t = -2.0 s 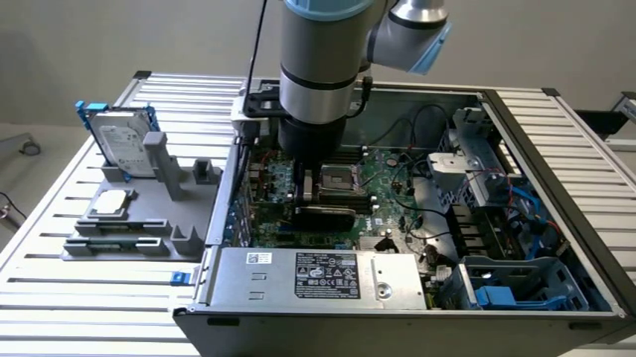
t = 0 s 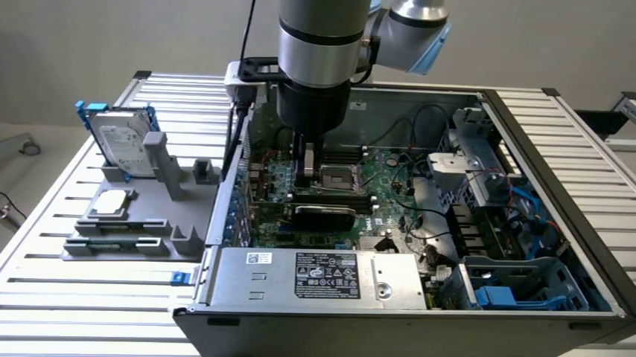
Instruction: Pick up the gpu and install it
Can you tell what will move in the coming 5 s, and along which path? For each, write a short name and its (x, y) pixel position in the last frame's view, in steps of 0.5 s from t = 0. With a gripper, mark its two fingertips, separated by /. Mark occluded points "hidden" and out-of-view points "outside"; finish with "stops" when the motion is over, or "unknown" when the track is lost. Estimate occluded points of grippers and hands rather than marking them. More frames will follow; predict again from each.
gripper: (302, 183)/(302, 183) (302, 183)/(302, 183) (302, 183)/(302, 183) (297, 183)/(297, 183) (287, 184)/(287, 184) (281, 186)/(281, 187) (275, 190)/(275, 190) (265, 192)/(265, 193) (258, 195)/(258, 196) stops

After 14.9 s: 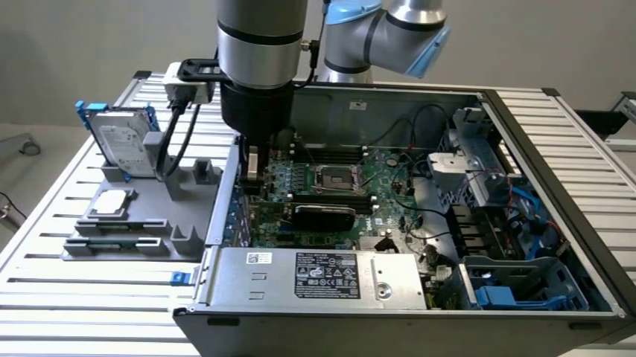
gripper: (253, 191)/(253, 192) (253, 190)/(253, 191) (253, 189)/(253, 189) (253, 188)/(253, 189) (253, 188)/(253, 189) (253, 189)/(253, 189) (253, 190)/(253, 190) (253, 191)/(253, 191) (254, 190)/(254, 191) (259, 190)/(259, 190) (271, 189)/(271, 189)

